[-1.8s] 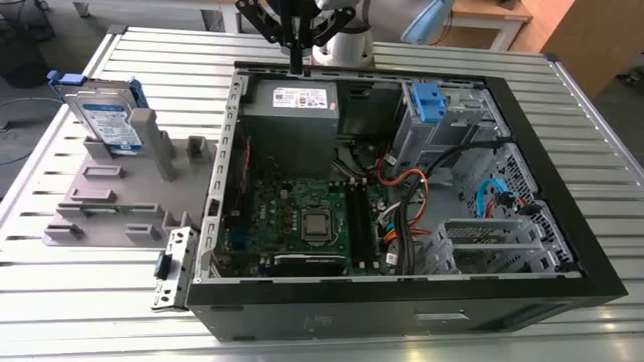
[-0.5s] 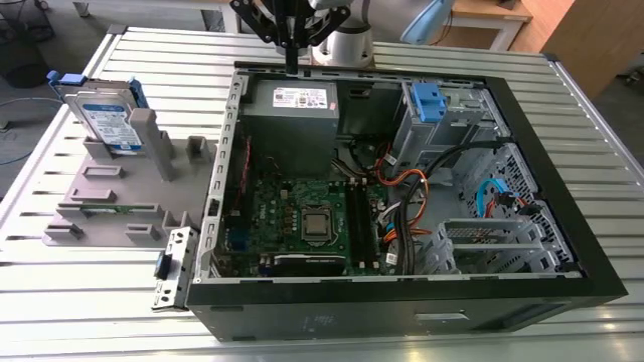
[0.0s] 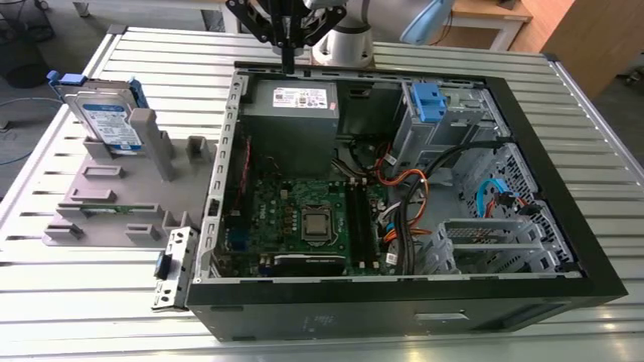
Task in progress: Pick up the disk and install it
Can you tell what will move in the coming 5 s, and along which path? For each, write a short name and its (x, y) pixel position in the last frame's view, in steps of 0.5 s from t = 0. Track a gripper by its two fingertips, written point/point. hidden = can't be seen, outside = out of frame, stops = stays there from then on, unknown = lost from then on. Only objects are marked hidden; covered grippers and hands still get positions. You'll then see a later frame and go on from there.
gripper: (289, 71)/(289, 70) (285, 70)/(285, 70) (280, 70)/(280, 70) (273, 70)/(273, 70) (269, 69)/(269, 69) (266, 68)/(265, 67) (262, 66)/(262, 66) (258, 64)/(257, 64) (252, 62)/(252, 62) (247, 61)/(247, 61) (242, 59)/(241, 59)

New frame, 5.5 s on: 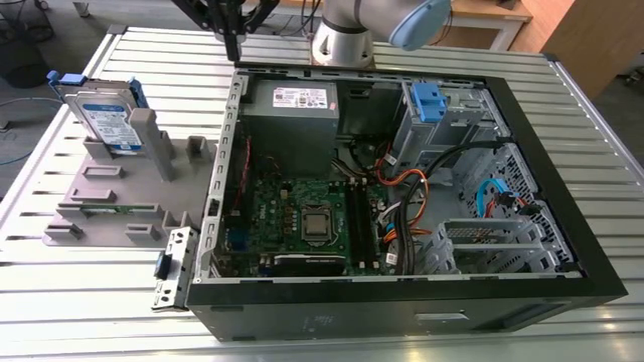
gripper: (237, 58)/(236, 58) (231, 57)/(231, 57) (225, 56)/(225, 56) (218, 55)/(218, 55) (210, 54)/(210, 54) (201, 54)/(200, 54) (190, 53)/(189, 53) (180, 53)/(179, 53) (168, 53)/(168, 53) (160, 53)/(160, 53) (159, 53)/(158, 53)

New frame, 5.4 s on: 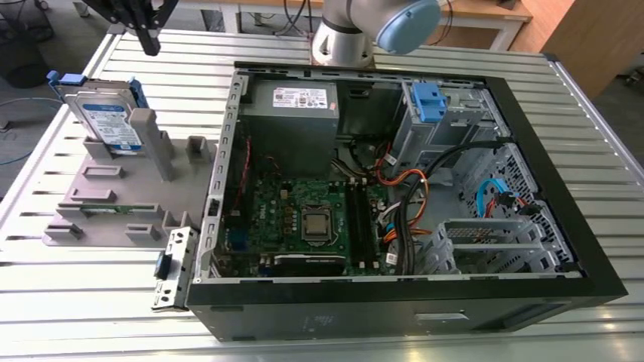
gripper: (155, 53)/(154, 53) (148, 53)/(148, 53) (142, 53)/(142, 53) (139, 53)/(138, 52) (138, 53)/(138, 53) (134, 53)/(133, 53) (133, 53)/(132, 53) (131, 54)/(130, 54) stops

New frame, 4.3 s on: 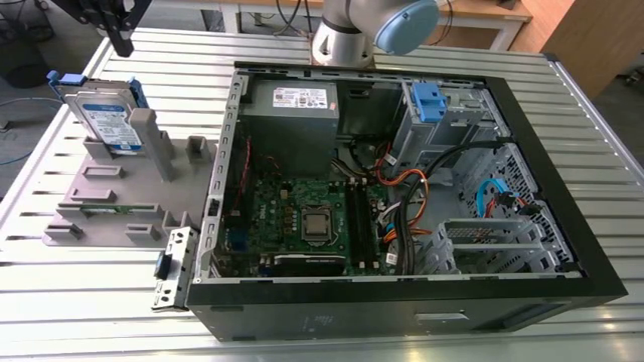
gripper: (128, 54)/(128, 54) (127, 55)/(126, 55) (125, 55)/(124, 55) (122, 55)/(122, 55) (119, 55)/(119, 55) (117, 55)/(116, 55) (114, 56)/(114, 56) stops

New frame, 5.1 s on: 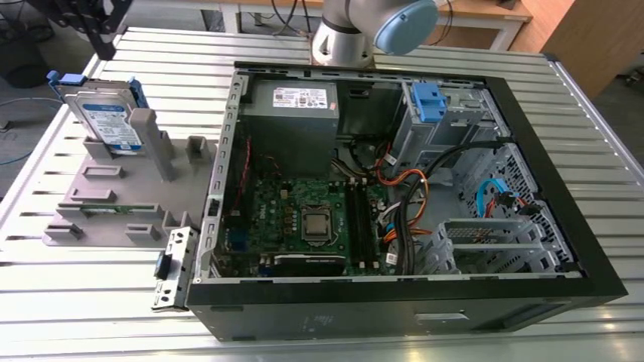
gripper: (110, 58)/(110, 58) (108, 58)/(107, 58) (105, 59)/(104, 59) (102, 59)/(101, 59) (101, 61)/(100, 61) (98, 63)/(98, 63) (96, 65)/(95, 64) (93, 66)/(93, 65) stops

